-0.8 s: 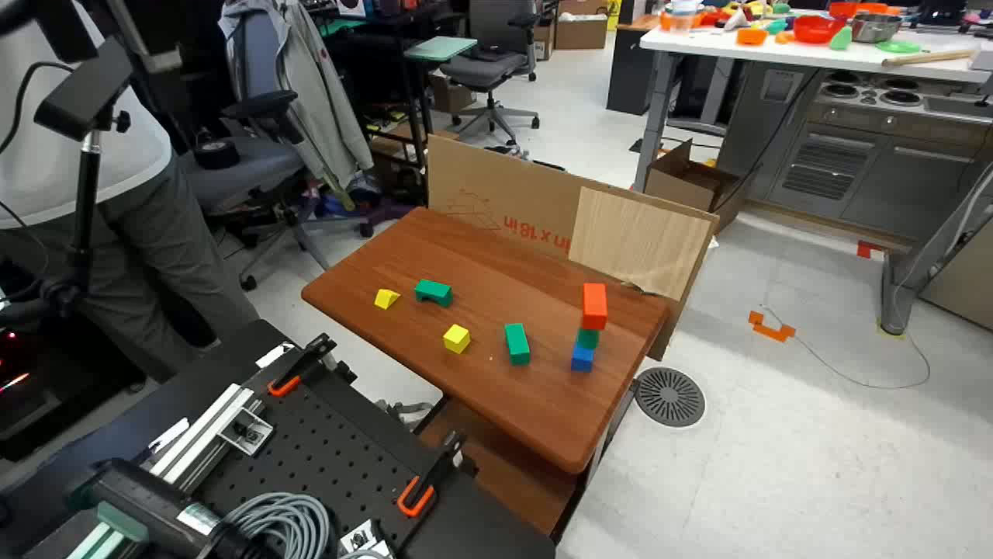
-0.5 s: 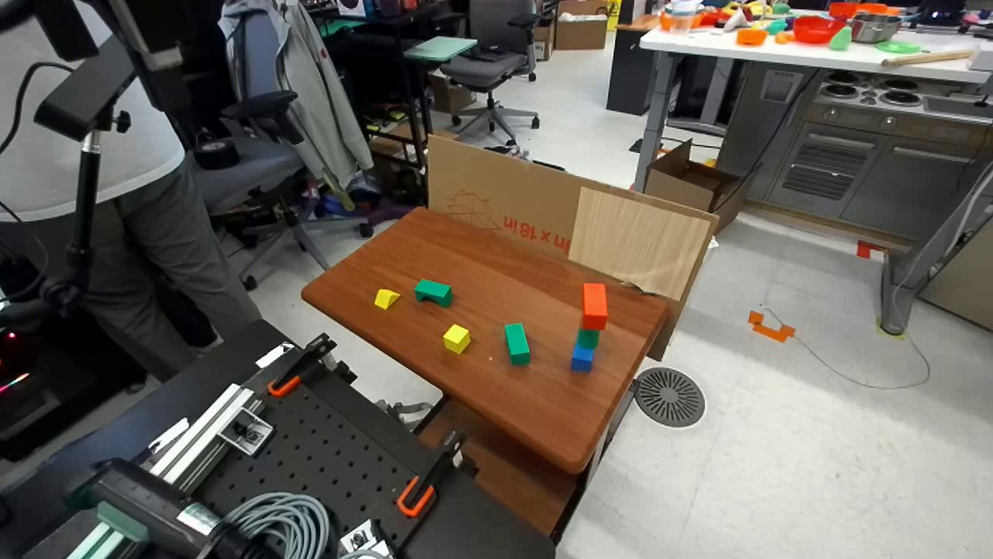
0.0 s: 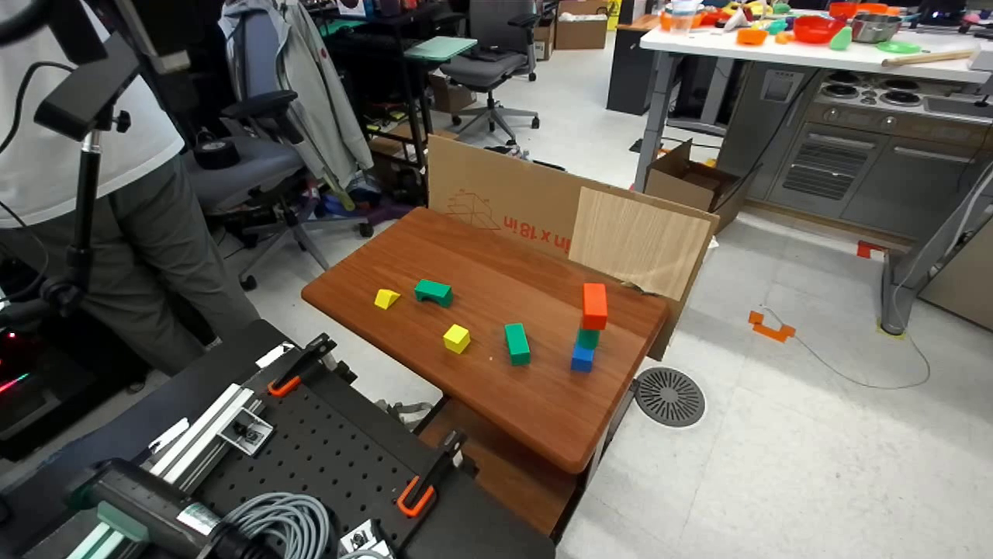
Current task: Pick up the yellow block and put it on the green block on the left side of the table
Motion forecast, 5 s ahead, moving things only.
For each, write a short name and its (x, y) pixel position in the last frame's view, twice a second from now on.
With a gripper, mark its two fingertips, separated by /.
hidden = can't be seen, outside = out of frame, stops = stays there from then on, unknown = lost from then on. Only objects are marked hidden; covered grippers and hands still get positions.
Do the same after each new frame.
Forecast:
yellow cube block: (456, 339) (456, 339) (456, 339) (456, 339) (456, 339) (456, 339) (456, 339) (456, 339) (452, 335) (447, 315) (467, 259)
gripper: (182, 106)/(99, 63) (333, 207)/(277, 164) (406, 294)/(365, 253) (433, 322)/(393, 288) (460, 342)/(421, 314) (472, 349)/(435, 323) (470, 346)/(434, 324) (469, 347)/(433, 326) (459, 345)/(436, 332) (457, 336)/(444, 328) (465, 255)/(454, 242)

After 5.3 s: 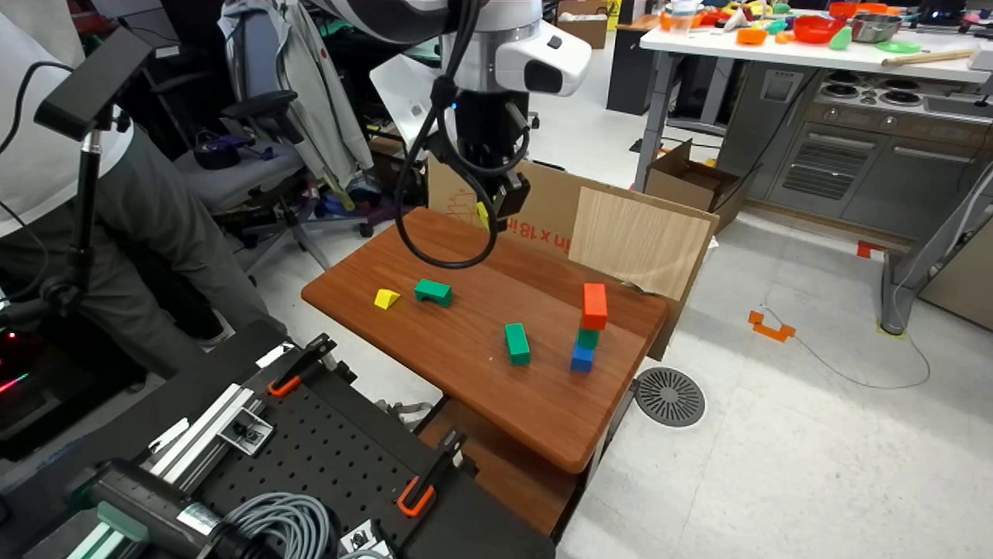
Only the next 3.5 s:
yellow cube block: (489, 213) (512, 251) (520, 295) (520, 308) (521, 321) (521, 333) stops
gripper: (498, 230)/(487, 215) (518, 271)/(512, 254) (521, 313)/(517, 297) (523, 330)/(520, 315) (521, 344)/(518, 330) (520, 347)/(517, 333) (519, 345)/(514, 323) (531, 340)/(518, 302)

